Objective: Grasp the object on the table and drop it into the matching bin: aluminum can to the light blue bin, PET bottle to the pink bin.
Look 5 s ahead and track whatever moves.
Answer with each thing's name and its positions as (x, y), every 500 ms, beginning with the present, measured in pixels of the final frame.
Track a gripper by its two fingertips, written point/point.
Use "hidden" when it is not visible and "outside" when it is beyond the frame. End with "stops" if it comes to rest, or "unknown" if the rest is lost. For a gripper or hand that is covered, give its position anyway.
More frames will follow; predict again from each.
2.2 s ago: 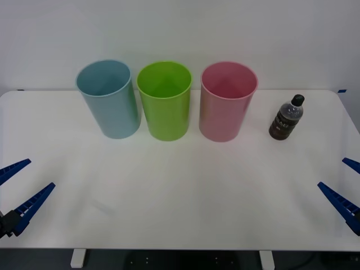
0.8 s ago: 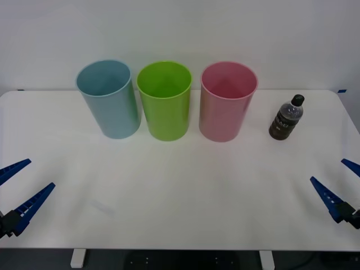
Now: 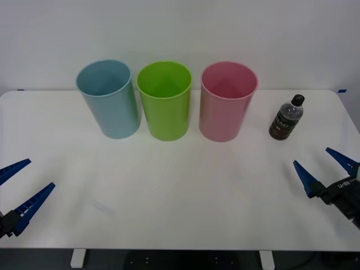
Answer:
robot's right gripper: (297, 162)/(327, 151) (288, 151)/(317, 142) (281, 142)/(310, 135) (275, 135)/(303, 129) (271, 127)/(298, 121) (268, 122)/(297, 116) (267, 120)/(295, 115) (273, 120)/(288, 117) (278, 119)/(284, 118) (281, 120)/(287, 119) (282, 121)/(288, 120)

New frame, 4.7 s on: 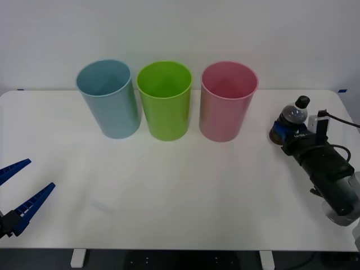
PET bottle with dark label and black cap: (289, 122) (296, 123) (311, 113) (323, 82) (318, 50) (297, 37) (274, 35) (249, 35) (241, 38) (227, 93) (220, 110)
robot's right gripper: (281, 121)/(287, 120) (285, 121)/(291, 121) (298, 112)/(303, 111) (309, 81)/(314, 81) (304, 46)/(309, 46) (280, 39)/(285, 36) (259, 38)/(264, 35) (236, 39)/(240, 36) (227, 44)/(232, 41) (222, 48)/(240, 36) (227, 49)/(248, 34)

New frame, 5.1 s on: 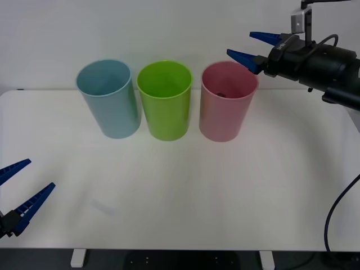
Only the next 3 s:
robot's right gripper: (229, 50)/(250, 34) (250, 57)/(271, 40) (267, 80)/(288, 60) (275, 111)/(298, 86) (290, 149)/(312, 122) (305, 176)/(325, 149) (308, 192)/(328, 164)

